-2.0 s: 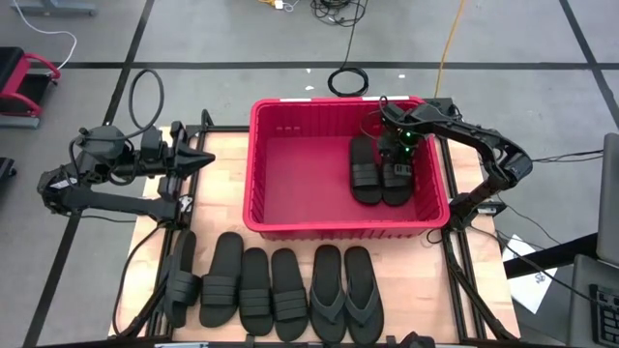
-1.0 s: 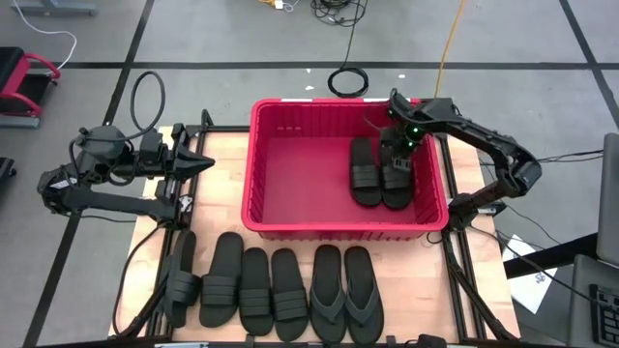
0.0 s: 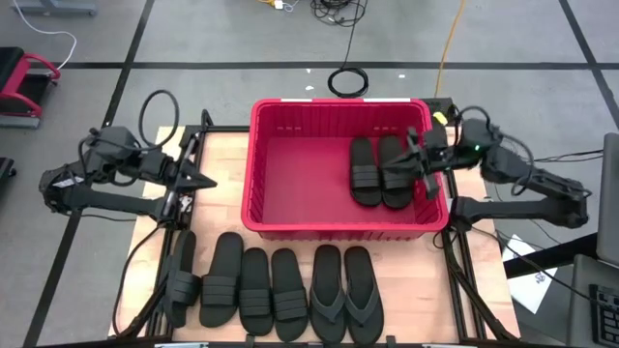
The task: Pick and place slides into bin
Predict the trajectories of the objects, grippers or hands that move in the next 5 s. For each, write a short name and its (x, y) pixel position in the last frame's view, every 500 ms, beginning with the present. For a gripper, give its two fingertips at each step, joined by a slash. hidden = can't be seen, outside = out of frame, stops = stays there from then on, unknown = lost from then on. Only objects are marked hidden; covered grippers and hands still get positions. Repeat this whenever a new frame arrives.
robot's left gripper: (217, 187)/(217, 187) (256, 185)/(256, 185) (330, 196)/(330, 197) (346, 252)/(346, 252) (358, 271)/(357, 273) (361, 285)/(357, 298) (359, 288)/(352, 304) (355, 287)/(348, 302) (363, 286)/(356, 302) (363, 287)/(357, 303) (360, 303)/(352, 318)
robot's right gripper: (385, 166)/(385, 166) (392, 185)/(392, 185) (420, 209)/(420, 209) (423, 203)/(423, 203) (424, 205)/(424, 205) (438, 218)/(438, 218) (441, 199)/(441, 199) (426, 205)/(426, 205) (429, 207)/(429, 207) (417, 208)/(417, 208) (417, 210)/(417, 210)

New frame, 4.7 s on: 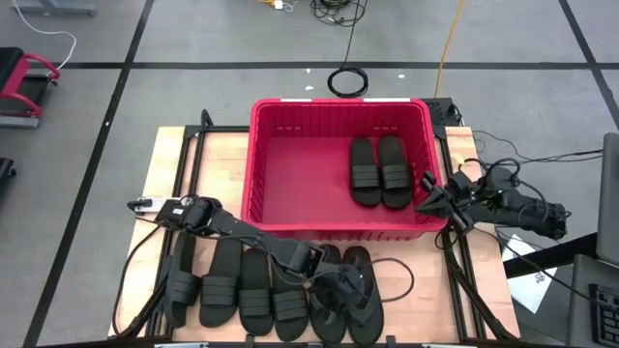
black flip-flop: (364, 295) (364, 295) (364, 294) (365, 294) (365, 293) (348, 264) (327, 231) (321, 191) (322, 170) (330, 172) (332, 176)
robot's left gripper: (361, 296)/(353, 312) (364, 305)/(356, 320) (361, 301)/(354, 316) (358, 303)/(350, 316) (360, 309)/(360, 309) (351, 320)/(351, 320) (322, 256)/(322, 256) (308, 199)/(308, 199) (316, 170)/(316, 170) (328, 174)/(328, 174) (327, 176)/(327, 176)
robot's right gripper: (417, 210)/(417, 210) (418, 209)/(418, 209) (417, 210)/(417, 210) (417, 210)/(417, 210) (417, 210)/(417, 210) (417, 210)/(417, 210) (416, 208)/(416, 208) (415, 206)/(415, 206) (413, 200)/(413, 200) (412, 195)/(412, 195) (411, 190)/(411, 190)

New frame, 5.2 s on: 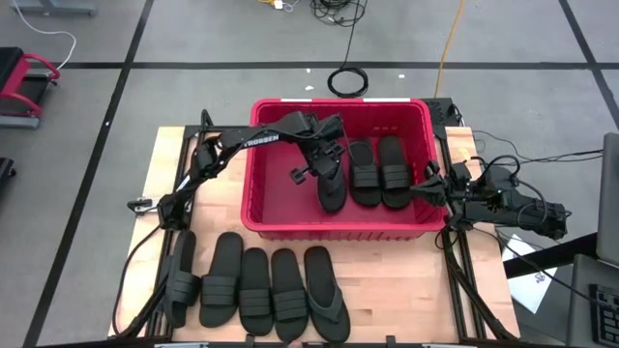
robot's left gripper: (326, 179)/(326, 179) (324, 182)/(324, 182) (334, 174)/(331, 177) (338, 169)/(330, 177) (334, 163)/(326, 173) (274, 182)/(274, 182) (271, 251)/(271, 251) (296, 297)/(296, 297) (313, 291)/(309, 297) (326, 296)/(317, 311) (324, 304)/(314, 319)

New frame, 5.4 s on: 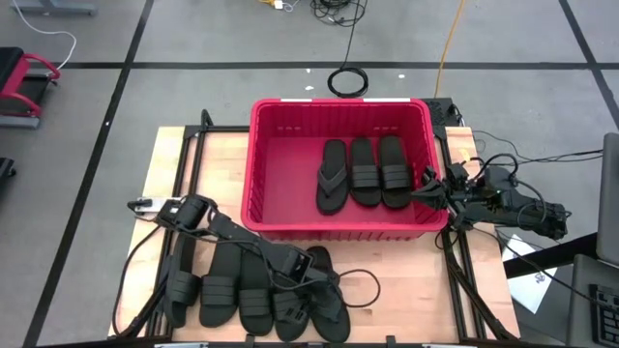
black flip-flop: (327, 295) (326, 298) (299, 284) (299, 206) (305, 172) (302, 167) (294, 169) (290, 175) (292, 177) (292, 179) (306, 178)
robot's left gripper: (322, 305)/(314, 318) (311, 319)/(310, 319) (288, 301)/(288, 301) (290, 208)/(290, 208) (303, 173)/(303, 173) (298, 158)/(298, 158) (293, 162)/(293, 162) (285, 178)/(285, 178) (289, 180)/(289, 180) (290, 183)/(290, 183) (288, 188)/(288, 188)
robot's right gripper: (411, 196)/(411, 196) (411, 196)/(411, 196) (408, 198)/(408, 198) (409, 196)/(409, 196) (412, 195)/(412, 195) (411, 189)/(411, 189) (410, 183)/(410, 183) stops

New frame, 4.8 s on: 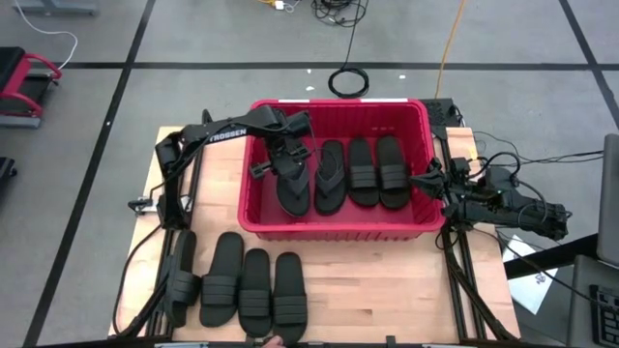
black flip-flop: (292, 179) (327, 176) (319, 175) (310, 178) (303, 179) (297, 181) (298, 185) stops
robot's left gripper: (290, 186)/(290, 186) (312, 178)/(312, 178) (313, 175)/(313, 175) (303, 184)/(303, 184) (299, 179)/(299, 179) (290, 183)/(290, 183) (294, 189)/(294, 189) (299, 185)/(298, 186) (302, 181)/(294, 189) (301, 168)/(291, 180) (303, 160)/(302, 161)

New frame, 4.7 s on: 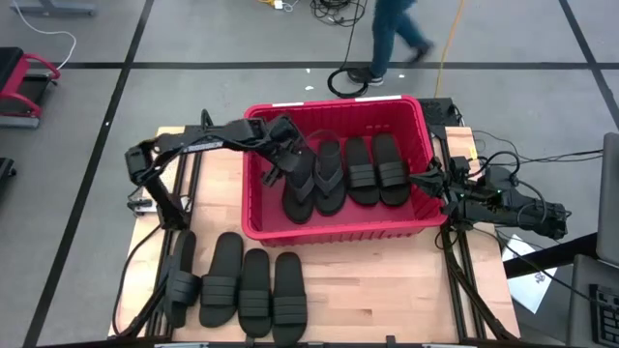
robot's left gripper: (301, 163)/(293, 174) (311, 151)/(311, 151) (298, 173)/(298, 173) (280, 251)/(280, 251) (263, 255)/(263, 255) (283, 240)/(283, 240) (291, 236)/(291, 236) (299, 231)/(299, 231) (294, 226)/(294, 226) (284, 240)/(284, 240) (280, 241)/(280, 241)
robot's right gripper: (409, 177)/(409, 177) (409, 177)/(409, 177) (421, 178)/(421, 178) (437, 219)/(437, 219) (431, 216)/(431, 216) (439, 237)/(439, 237) (457, 241)/(457, 241) (448, 256)/(448, 256) (446, 279)/(446, 279) (438, 275)/(438, 275) (432, 271)/(432, 271)

